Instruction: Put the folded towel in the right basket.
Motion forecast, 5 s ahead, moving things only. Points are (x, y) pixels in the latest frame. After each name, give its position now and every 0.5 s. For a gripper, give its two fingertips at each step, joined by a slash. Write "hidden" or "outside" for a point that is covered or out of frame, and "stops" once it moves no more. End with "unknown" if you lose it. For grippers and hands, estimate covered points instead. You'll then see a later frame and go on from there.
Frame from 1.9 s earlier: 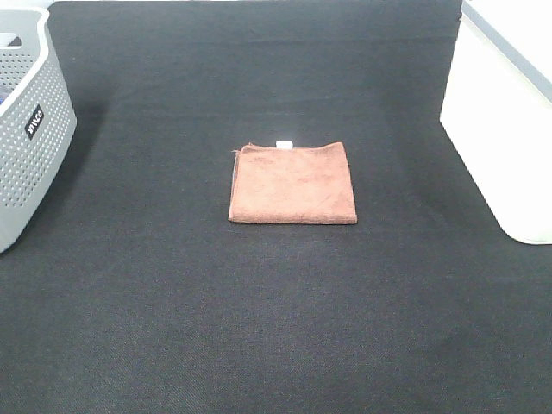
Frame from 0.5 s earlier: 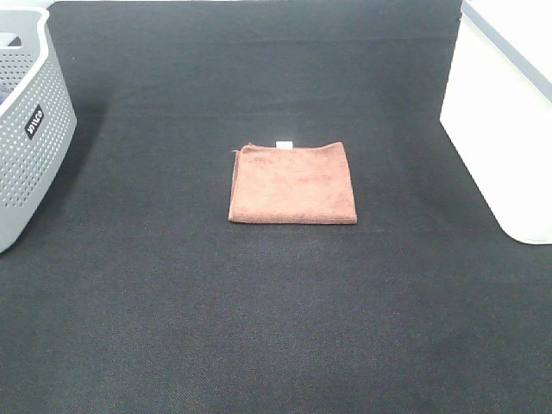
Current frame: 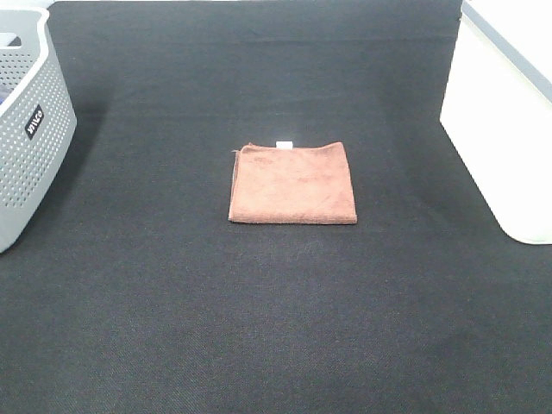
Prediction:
black robot gripper: outside outside outside outside outside outside outside (451, 81)/(507, 85) (380, 119)/(435, 125) (349, 152)/(397, 159) (339, 166)/(384, 172)

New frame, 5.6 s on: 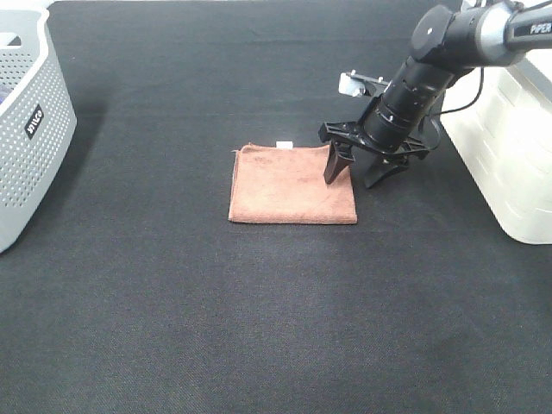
folded orange-brown towel: (292, 185) (292, 185) (292, 185) (315, 169) (376, 120) (441, 54) (511, 21) hidden hidden hidden hidden
black robot gripper: (329, 183)/(367, 187) (329, 182)/(359, 185) (329, 187)/(334, 185) (341, 147)/(346, 144) (378, 90)/(383, 87) outside outside outside outside outside outside

